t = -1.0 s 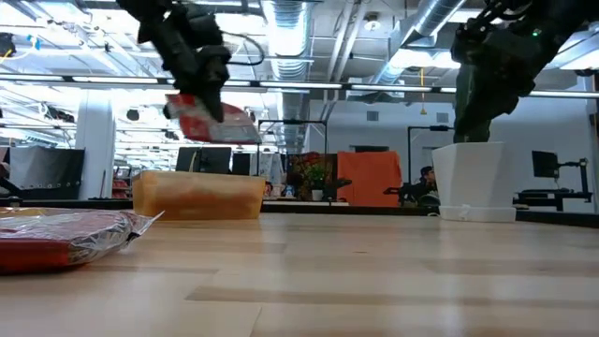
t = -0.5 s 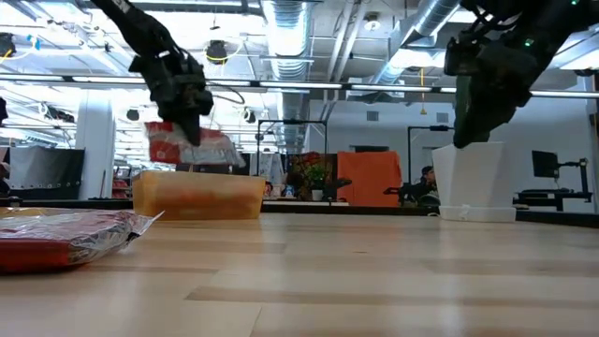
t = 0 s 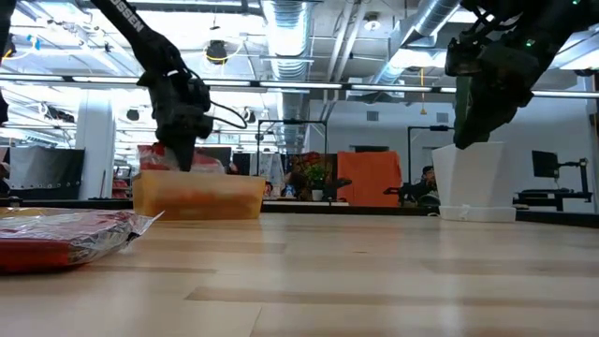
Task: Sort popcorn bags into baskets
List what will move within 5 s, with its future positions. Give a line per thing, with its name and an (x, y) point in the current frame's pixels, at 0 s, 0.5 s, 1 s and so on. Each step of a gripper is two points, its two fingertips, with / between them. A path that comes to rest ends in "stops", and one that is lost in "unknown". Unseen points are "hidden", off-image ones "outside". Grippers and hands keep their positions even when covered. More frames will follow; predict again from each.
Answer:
red popcorn bag: (184, 166) (188, 191) (189, 196) stops
red popcorn bag: (58, 240) (58, 240) (58, 240) (58, 240) (58, 240) (57, 241) (50, 243) (60, 226) (114, 159) (148, 147) (175, 149)
robot's left gripper: (186, 174)/(188, 172) (184, 180)/(196, 171) (190, 128)/(200, 111) (128, 120)/(124, 77) (57, 169)/(33, 126) (25, 234)/outside outside outside (143, 142)/(143, 142) (204, 102)/(204, 102) (200, 112)/(200, 112)

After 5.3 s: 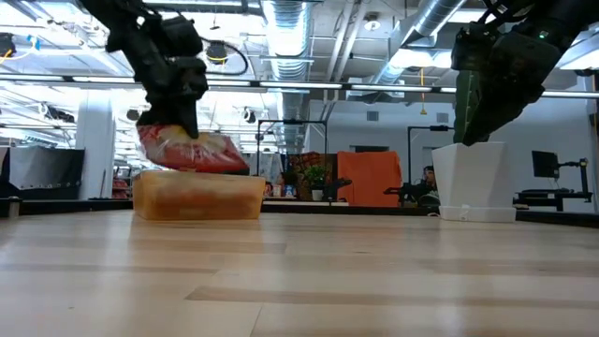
red popcorn bag: (192, 151) (194, 160) (197, 169) (199, 179) stops
robot's left gripper: (197, 135)/(197, 135) (207, 160)/(207, 159) (201, 152)/(210, 145) (232, 37)/(235, 19) (197, 61)/(200, 40) (168, 102)/(172, 82) (160, 113)/(162, 93) (156, 122)/(157, 101) stops
robot's right gripper: (466, 142)/(465, 143) (466, 142)/(465, 143) (463, 140)/(463, 141) (454, 38)/(454, 38) (497, 39)/(496, 41) (481, 62)/(481, 65) (471, 84)/(471, 87) (469, 101)/(469, 103) (470, 107)/(470, 110) stops

